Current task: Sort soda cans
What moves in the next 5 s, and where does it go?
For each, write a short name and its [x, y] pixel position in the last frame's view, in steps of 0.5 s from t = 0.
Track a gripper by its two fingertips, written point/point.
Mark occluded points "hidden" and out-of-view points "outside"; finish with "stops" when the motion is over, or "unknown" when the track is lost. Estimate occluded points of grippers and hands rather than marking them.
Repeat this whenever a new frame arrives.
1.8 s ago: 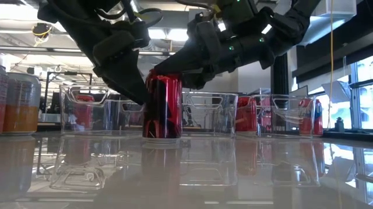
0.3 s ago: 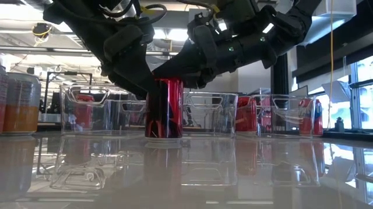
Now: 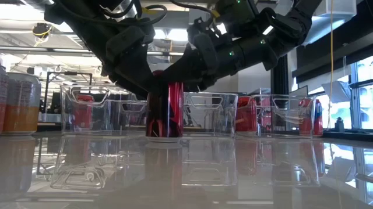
shiny red soda can: [165, 106] [165, 106] [171, 102] [220, 57] [253, 69] [261, 97] [257, 110] [257, 113] stops
robot's left gripper: [153, 99]/[161, 95] [152, 99]/[160, 96] [150, 90]/[156, 83] [139, 70]/[144, 57] [140, 71]/[148, 59] [140, 71]/[149, 59] [140, 71]/[149, 59] [139, 72]/[148, 60] [130, 64]/[137, 53] [114, 44]/[127, 37] [96, 61]/[114, 62]
robot's right gripper: [157, 81]/[163, 91] [154, 81]/[163, 90] [162, 70]/[167, 79] [210, 15]/[213, 27] [243, 59]/[253, 61] [249, 83]/[260, 85] [243, 99]/[255, 101] [235, 102]/[252, 106] [234, 74]/[246, 80] [225, 50]/[235, 59] [215, 55]/[224, 65]

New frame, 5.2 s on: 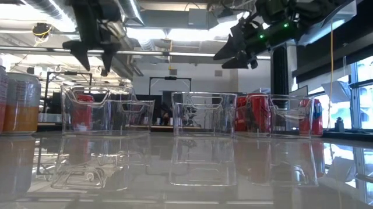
robot's left gripper: [90, 71]/[108, 73] [85, 80]/[103, 85] [82, 84]/[100, 92] [81, 94]/[98, 104] [80, 99]/[96, 109] [84, 99]/[100, 107] [83, 97]/[99, 104] [83, 89]/[100, 96] [83, 80]/[100, 88] [78, 89]/[93, 100] [77, 96]/[91, 109]
robot's right gripper: [213, 59]/[222, 68] [211, 56]/[219, 66] [211, 55]/[216, 66] [209, 51]/[213, 62] stops

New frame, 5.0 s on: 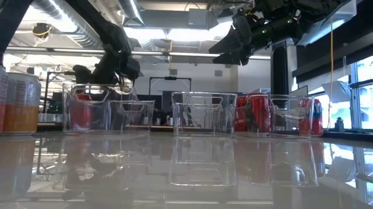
robot's left gripper: [77, 96]/[91, 109] [78, 98]/[92, 109] [79, 99]/[92, 109] [84, 97]/[97, 105] [80, 95]/[94, 104] [80, 84]/[94, 95] [73, 89]/[82, 101] [75, 94]/[83, 104] [81, 83]/[89, 91] [84, 83]/[92, 92] [86, 81]/[91, 92]

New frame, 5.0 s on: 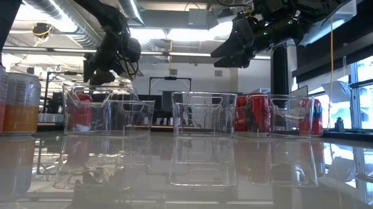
robot's left gripper: [86, 81]/[91, 92] [88, 84]/[94, 93] [84, 89]/[89, 98] [83, 96]/[85, 105] [83, 99]/[83, 105] [85, 102]/[84, 106] [87, 105]/[87, 108] [87, 105]/[87, 107] [86, 105]/[87, 106] [87, 105]/[88, 107] [88, 89]/[91, 95]

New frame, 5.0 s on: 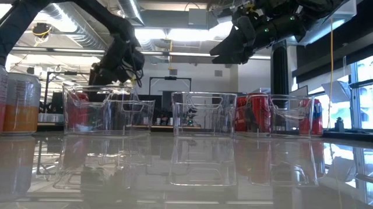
robot's left gripper: [88, 89]/[91, 95] [81, 93]/[82, 97] [81, 99]/[77, 102] [81, 103]/[79, 105] [84, 102]/[82, 103] [90, 103]/[87, 105] [91, 98]/[89, 101] [98, 67]/[101, 71] [92, 62]/[99, 69] [89, 70]/[93, 76] [85, 86]/[90, 92]
robot's right gripper: [210, 53]/[213, 63] [211, 55]/[213, 64] [211, 54]/[213, 63] [211, 54]/[213, 63] [211, 54]/[213, 63] [211, 54]/[213, 63] [210, 53]/[213, 63] [210, 55]/[214, 63] [209, 54]/[213, 61] [208, 56]/[212, 63] [206, 63]/[210, 70]

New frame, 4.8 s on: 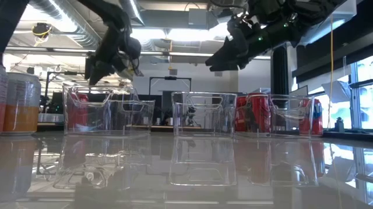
robot's left gripper: [85, 79]/[90, 86] [84, 90]/[89, 96] [111, 51]/[121, 49] [103, 19]/[113, 5] [80, 8]/outside outside outside stops
robot's right gripper: [206, 64]/[210, 70] [206, 63]/[210, 70] [214, 54]/[217, 62] [214, 48]/[217, 56] [216, 44]/[216, 54] [219, 34]/[216, 47] [219, 30]/[216, 43] [216, 26]/[214, 39] [215, 26]/[213, 39] [214, 24]/[213, 37] [213, 22]/[211, 35]

